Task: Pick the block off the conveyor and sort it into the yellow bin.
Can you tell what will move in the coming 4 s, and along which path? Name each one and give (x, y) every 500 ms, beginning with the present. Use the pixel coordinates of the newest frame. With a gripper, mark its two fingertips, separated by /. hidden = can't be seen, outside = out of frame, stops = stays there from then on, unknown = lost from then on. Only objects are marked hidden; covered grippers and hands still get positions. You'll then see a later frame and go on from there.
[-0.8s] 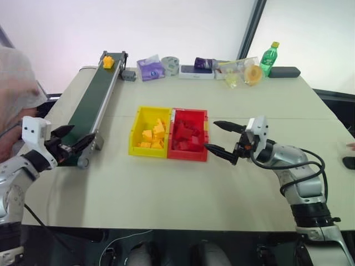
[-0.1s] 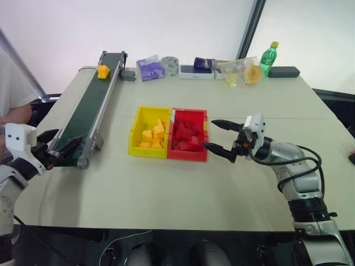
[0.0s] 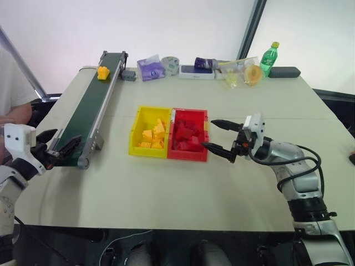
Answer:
yellow toy block: (103, 73) (100, 81) (94, 90) (89, 100) (86, 110) (101, 114) (129, 114) (145, 123) (147, 133)
left gripper: (58, 129)/(82, 136) (56, 119)/(82, 125) (61, 111)/(86, 116) (63, 108)/(88, 111) (70, 110)/(92, 112) (94, 110)/(112, 114) (125, 109)/(141, 115) (140, 105)/(156, 113) (117, 107)/(136, 114)
right gripper: (211, 121)/(201, 144) (203, 121)/(195, 144) (200, 120)/(192, 144) (201, 121)/(193, 144) (202, 123)/(193, 146) (202, 124)/(193, 146) (202, 123)/(194, 146) (206, 126)/(196, 149) (212, 125)/(202, 147)

